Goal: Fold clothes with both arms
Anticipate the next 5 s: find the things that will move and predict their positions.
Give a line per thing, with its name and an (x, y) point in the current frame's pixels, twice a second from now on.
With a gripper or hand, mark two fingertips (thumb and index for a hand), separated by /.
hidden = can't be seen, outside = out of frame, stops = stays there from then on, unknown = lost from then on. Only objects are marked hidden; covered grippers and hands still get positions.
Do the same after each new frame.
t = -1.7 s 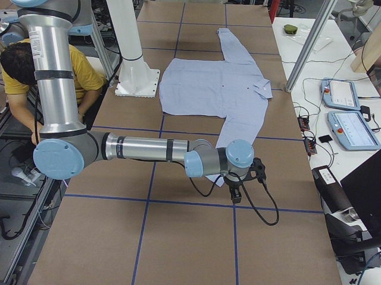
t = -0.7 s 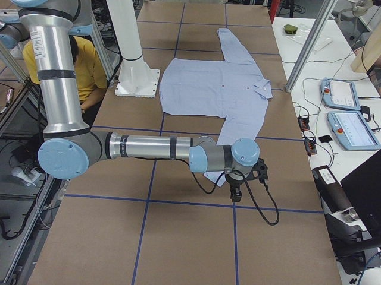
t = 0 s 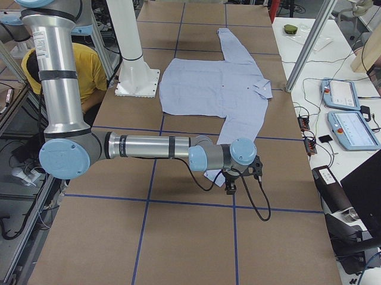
light blue shirt: (220, 97) (220, 97) (220, 97) (220, 97) (220, 97) (220, 96) (219, 92) (218, 88) (217, 85) stops
hand on the right: outside outside (78, 119)/(81, 123) outside outside outside outside (76, 126)/(80, 131) stops
robot's right gripper: (225, 169)/(227, 189) (218, 164)/(217, 181) (215, 161)/(208, 177) (214, 163)/(205, 177) (212, 168)/(206, 177) (210, 169)/(209, 170) (220, 143)/(220, 143) (233, 99)/(233, 100) (238, 72)/(238, 72) (236, 64)/(235, 65) (234, 61)/(233, 64)

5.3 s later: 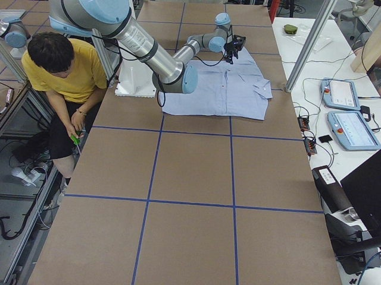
green-handled reacher tool: (78, 148) (77, 151) (74, 163) (72, 174) (72, 175) (73, 177) (74, 173) (77, 167) (76, 159) (76, 152) (75, 151)
hand on the left: (77, 137)/(74, 141) (76, 135)/(72, 140) (75, 149)/(70, 154) (74, 162)/(69, 166) (74, 164)/(69, 169) (75, 167)/(70, 173) (77, 164)/(72, 169) (78, 157)/(74, 164) (77, 146)/(73, 151) (76, 137)/(71, 141) (74, 136)/(70, 140)
robot's left gripper: outside/(217, 0) (224, 7)/(222, 10) (221, 18)/(221, 22) (222, 23)/(223, 27) (220, 27)/(221, 31) (219, 31)/(220, 33) (222, 30)/(222, 30) (233, 35)/(233, 35) (231, 59)/(231, 59) (229, 79)/(229, 80) (225, 83)/(227, 85)
robot's right gripper: (235, 58)/(232, 64) (242, 61)/(236, 72) (240, 78)/(234, 89) (239, 83)/(233, 94) (239, 82)/(233, 94) (239, 82)/(233, 93) (239, 81)/(232, 93) (240, 82)/(234, 94) (245, 101)/(240, 114) (245, 114)/(240, 127) (244, 115)/(238, 128)

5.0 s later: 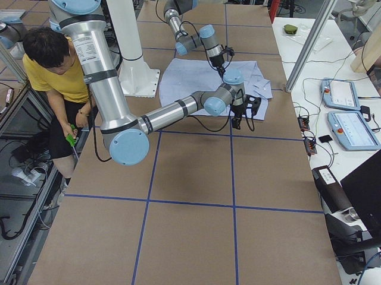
green-handled reacher tool: (75, 151) (76, 151) (76, 150) (76, 150) (76, 149) (76, 148) (76, 148) (76, 148) (74, 150) (66, 158) (59, 165)
hand on the left: (74, 136)/(70, 140) (76, 135)/(71, 139) (77, 134)/(71, 139) (77, 133)/(72, 138) (76, 132)/(72, 137) (76, 131)/(73, 135) (76, 130)/(72, 135) (76, 130)/(72, 135) (74, 130)/(72, 134) (70, 128)/(69, 133) (65, 126)/(67, 131)
robot's left gripper: (225, 83)/(227, 85) (223, 78)/(226, 81) (222, 63)/(222, 67) (220, 59)/(219, 63) (219, 58)/(219, 62) (219, 59)/(219, 62) (217, 58)/(217, 61) (198, 50)/(199, 53) (181, 52)/(182, 57) (177, 56)/(179, 59) (177, 57)/(178, 60)
robot's right gripper: (244, 115)/(238, 128) (229, 105)/(224, 118) (199, 91)/(191, 102) (173, 97)/(164, 106) (168, 105)/(159, 112) (167, 107)/(159, 113) (163, 110)/(162, 111) stops

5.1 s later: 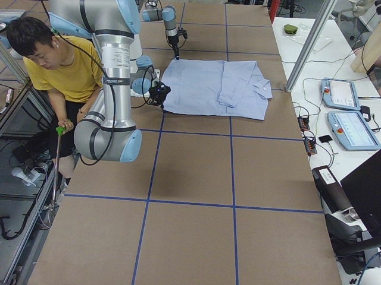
light blue shirt: (215, 88) (215, 88) (215, 88) (215, 88) (215, 86) (217, 85) (225, 85) (232, 85) (234, 85) (236, 86) (238, 86)
green-handled reacher tool: (57, 167) (55, 167) (54, 167) (54, 168) (55, 168) (56, 168) (58, 167) (60, 167) (60, 167) (66, 163) (74, 157)
hand on the left: (64, 126)/(67, 131) (63, 126)/(66, 130) (62, 125)/(66, 130) (60, 126)/(65, 130) (59, 126)/(65, 130) (58, 126)/(65, 130) (61, 125)/(67, 128) (63, 124)/(69, 127) (64, 124)/(70, 127) (66, 126)/(72, 129) (69, 129)/(75, 132)
robot's left gripper: (177, 57)/(178, 60) (176, 58)/(177, 60) (176, 59)/(176, 59) (175, 57)/(175, 57) (172, 47)/(172, 47) (194, 44)/(194, 44) (215, 36)/(216, 36) (226, 38)/(226, 38) (235, 46)/(235, 46) (248, 53)/(248, 53) (252, 54)/(252, 54)
robot's right gripper: (163, 108)/(163, 108) (163, 108)/(163, 108) (163, 107)/(163, 107) (163, 104)/(163, 104) (166, 94)/(166, 94) (184, 89)/(184, 89) (205, 88)/(205, 88) (224, 90)/(224, 90) (235, 99)/(235, 100) (245, 105)/(245, 105) (252, 108)/(251, 109)

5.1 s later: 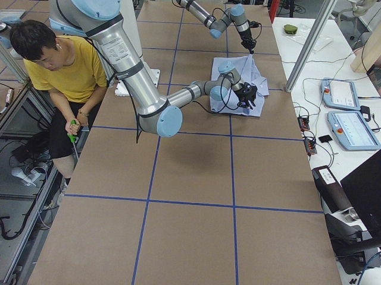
light blue shirt: (239, 86) (239, 86) (239, 87) (239, 87) (239, 87) (239, 87) (239, 87) (229, 89) (200, 94) (191, 96) (191, 96)
green-handled reacher tool: (76, 156) (70, 161) (65, 165) (62, 166) (58, 166) (58, 167) (59, 167) (63, 164) (72, 157) (75, 153) (76, 151)
hand on the left: (70, 130)/(76, 133) (67, 128)/(73, 131) (65, 125)/(71, 129) (64, 123)/(70, 128) (63, 121)/(69, 126) (63, 122)/(69, 126) (64, 123)/(71, 128) (67, 125)/(72, 131) (73, 130)/(71, 136) (75, 132)/(71, 137) (76, 131)/(72, 137)
robot's left gripper: (252, 54)/(252, 54) (254, 50)/(257, 50) (257, 45)/(259, 45) (256, 42)/(259, 42) (256, 42)/(258, 42) (256, 42)/(258, 42) (255, 42)/(258, 42) (255, 42)/(258, 42) (250, 42)/(252, 42) (228, 44)/(230, 44) (210, 55)/(214, 56)
robot's right gripper: (254, 107)/(252, 109) (259, 100)/(250, 109) (236, 97)/(226, 108) (216, 101)/(206, 112) (215, 102)/(206, 112) (219, 102)/(212, 110) (220, 104)/(217, 106) (202, 98)/(202, 98) (159, 93)/(159, 93) (149, 96)/(143, 101) (180, 84)/(170, 93)

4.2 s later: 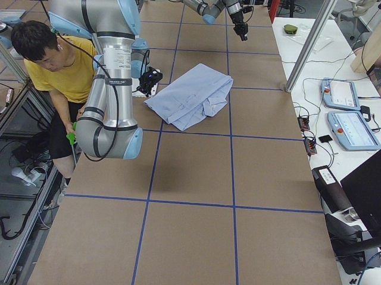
light blue shirt: (191, 96) (191, 96) (191, 96) (191, 96) (191, 96) (191, 96) (192, 96) (194, 94) (196, 93) (202, 90) (210, 88)
green-handled reacher tool: (74, 155) (75, 153) (76, 151) (77, 149) stops
hand on the left: (74, 132)/(71, 137) (76, 132)/(72, 137) (77, 131)/(72, 136) (78, 131)/(73, 136) (77, 129)/(72, 134) (76, 126)/(70, 132) (75, 123)/(69, 130) (75, 123)/(69, 130) (75, 123)/(70, 130) (63, 110)/(58, 114) (45, 91)/(40, 90)
robot's left gripper: (244, 42)/(246, 41) (221, 46)/(225, 46) (205, 59)/(209, 60) (200, 65)/(204, 67) (199, 65)/(203, 67) (199, 64)/(203, 66) (197, 65)/(201, 67) (197, 67)/(198, 68) (206, 64)/(206, 64) (236, 62)/(236, 62) (247, 61)/(248, 63)
robot's right gripper: (150, 95)/(149, 96) (156, 93)/(148, 100) (190, 83)/(180, 93) (204, 87)/(195, 97) (205, 93)/(195, 102) (205, 94)/(195, 103) (206, 95)/(197, 104) (206, 95)/(197, 104) (206, 96)/(197, 105) (207, 93)/(197, 103) (209, 86)/(200, 96)

